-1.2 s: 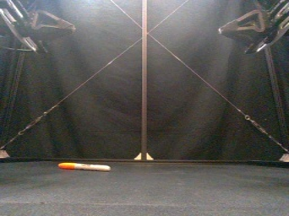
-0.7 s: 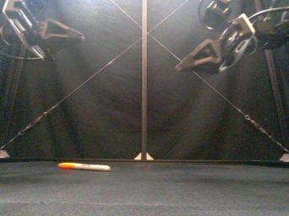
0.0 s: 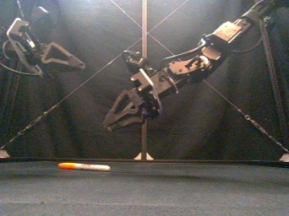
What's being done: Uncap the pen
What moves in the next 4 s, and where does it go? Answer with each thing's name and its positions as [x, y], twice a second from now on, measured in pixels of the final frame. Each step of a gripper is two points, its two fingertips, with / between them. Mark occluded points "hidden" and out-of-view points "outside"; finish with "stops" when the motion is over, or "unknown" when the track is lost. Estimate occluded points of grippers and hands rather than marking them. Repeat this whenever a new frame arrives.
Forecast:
marker pen with orange cap: [84, 167] [84, 167] [84, 167] [90, 148] [91, 116] [93, 91] [94, 81] [97, 75] [99, 70]
robot's left gripper: [75, 61]/[75, 61] [75, 61]/[75, 61] [75, 61]/[75, 61] [76, 64]/[74, 59] [79, 69]/[72, 52] [76, 74]/[70, 58] [76, 76]/[70, 60] [75, 76]/[72, 66] [74, 71]/[72, 65]
robot's right gripper: [111, 111]/[118, 118] [98, 134]/[108, 140] [101, 152]/[110, 155] [115, 145]/[118, 146] [115, 102]/[117, 105] [116, 80]/[118, 83] [118, 75]/[119, 79] [118, 74]/[119, 78] [129, 70]/[130, 74]

